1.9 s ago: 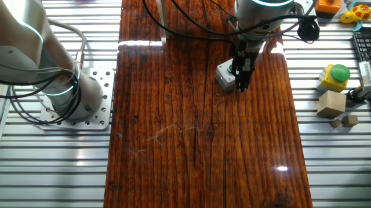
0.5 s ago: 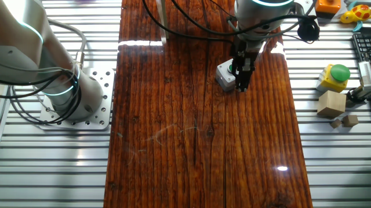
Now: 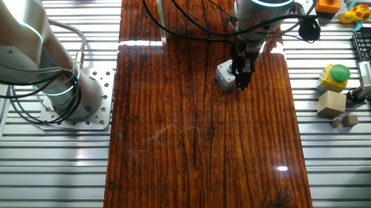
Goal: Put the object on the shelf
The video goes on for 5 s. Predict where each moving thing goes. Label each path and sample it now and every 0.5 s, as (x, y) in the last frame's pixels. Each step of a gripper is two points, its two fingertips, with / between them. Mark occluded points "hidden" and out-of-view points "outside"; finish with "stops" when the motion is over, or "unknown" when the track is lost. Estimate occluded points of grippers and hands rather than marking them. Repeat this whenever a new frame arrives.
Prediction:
gripper: (235, 60)/(239, 89) (234, 69)/(239, 83) (236, 76)/(236, 76) (236, 73)/(236, 73) (234, 64)/(237, 71) (231, 60)/(239, 79) (229, 58)/(240, 84) (228, 61)/(238, 85) (228, 64)/(236, 84) (230, 65)/(237, 83) (231, 55)/(237, 70)

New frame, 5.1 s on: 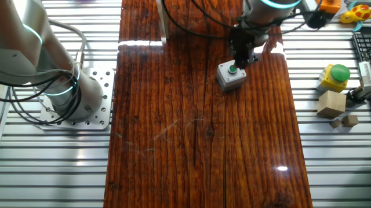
grey box with green push button: (231, 75) (231, 75) (231, 75) (231, 75) (231, 75) (231, 75) (232, 75) (232, 70) (232, 61) (231, 51) (234, 46)
gripper: (232, 56)/(236, 67) (235, 63)/(235, 63) (234, 63)/(236, 68) (230, 59)/(239, 79) (229, 62)/(238, 82) (228, 64)/(237, 84) (228, 65)/(236, 83) (230, 61)/(238, 79) (231, 49)/(238, 69) (230, 36)/(237, 57) (232, 34)/(239, 54)

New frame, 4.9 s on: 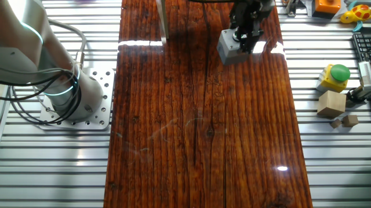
grey box with green push button: (234, 46) (233, 47) (233, 47) (228, 29) (221, 9) (216, 0) (216, 0) (215, 0) hidden hidden hidden
gripper: (233, 33)/(240, 53) (231, 34)/(241, 53) (230, 34)/(241, 53) (227, 19)/(237, 40) outside/(225, 3) outside outside outside outside outside outside

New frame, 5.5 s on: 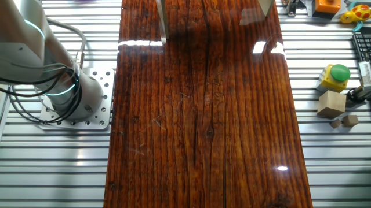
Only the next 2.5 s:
gripper: outside outside outside outside outside (222, 3)/(223, 5)

